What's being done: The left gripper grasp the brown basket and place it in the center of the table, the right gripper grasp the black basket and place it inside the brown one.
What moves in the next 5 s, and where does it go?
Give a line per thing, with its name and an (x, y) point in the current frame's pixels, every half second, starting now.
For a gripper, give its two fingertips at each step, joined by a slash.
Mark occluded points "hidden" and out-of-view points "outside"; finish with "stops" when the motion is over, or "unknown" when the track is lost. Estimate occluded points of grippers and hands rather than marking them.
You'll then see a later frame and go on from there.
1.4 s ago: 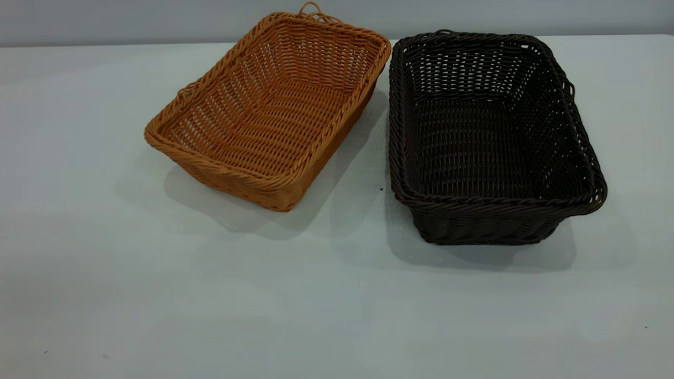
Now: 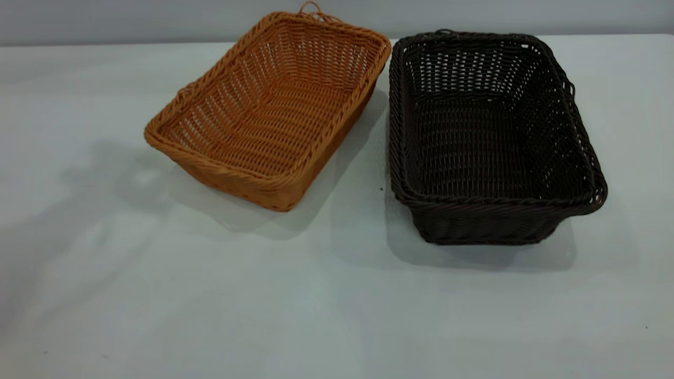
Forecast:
brown wicker basket: (270, 113) (270, 113) (267, 96) (263, 75) (260, 55) (242, 39) (198, 30) (204, 37) (256, 84) (310, 133) (363, 182)
black wicker basket: (491, 138) (491, 138) (491, 138) (491, 138) (491, 138) (491, 138) (486, 129) (466, 128) (516, 95) (569, 61) (622, 26)
robot's left gripper: outside (175, 38)/(204, 44) (202, 70)/(230, 78) (217, 98)/(222, 100) (210, 14)/(214, 15) outside outside outside (195, 34)/(198, 36) (327, 79)/(327, 83) (358, 115)/(358, 120)
robot's right gripper: outside outside outside outside (601, 82)/(638, 131) (506, 186)/(536, 227) (503, 180)/(529, 215) (559, 185)/(569, 194) outside outside outside

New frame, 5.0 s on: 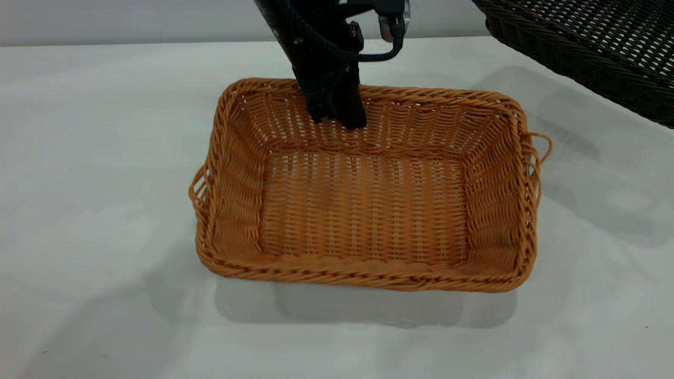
brown wicker basket: (368, 186) (367, 191) (367, 195) (366, 198) (366, 199) stops
black wicker basket: (627, 23) (553, 41) (478, 59) (388, 96) (359, 140) (364, 169) (368, 177) stops
robot's left gripper: (358, 116)/(358, 121) (360, 95)/(364, 118) outside outside outside outside outside outside outside outside outside
robot's right gripper: outside outside outside (540, 65)/(546, 69) (507, 102)/(512, 105) (499, 120)/(517, 128) (522, 2)/(563, 28) outside outside outside outside

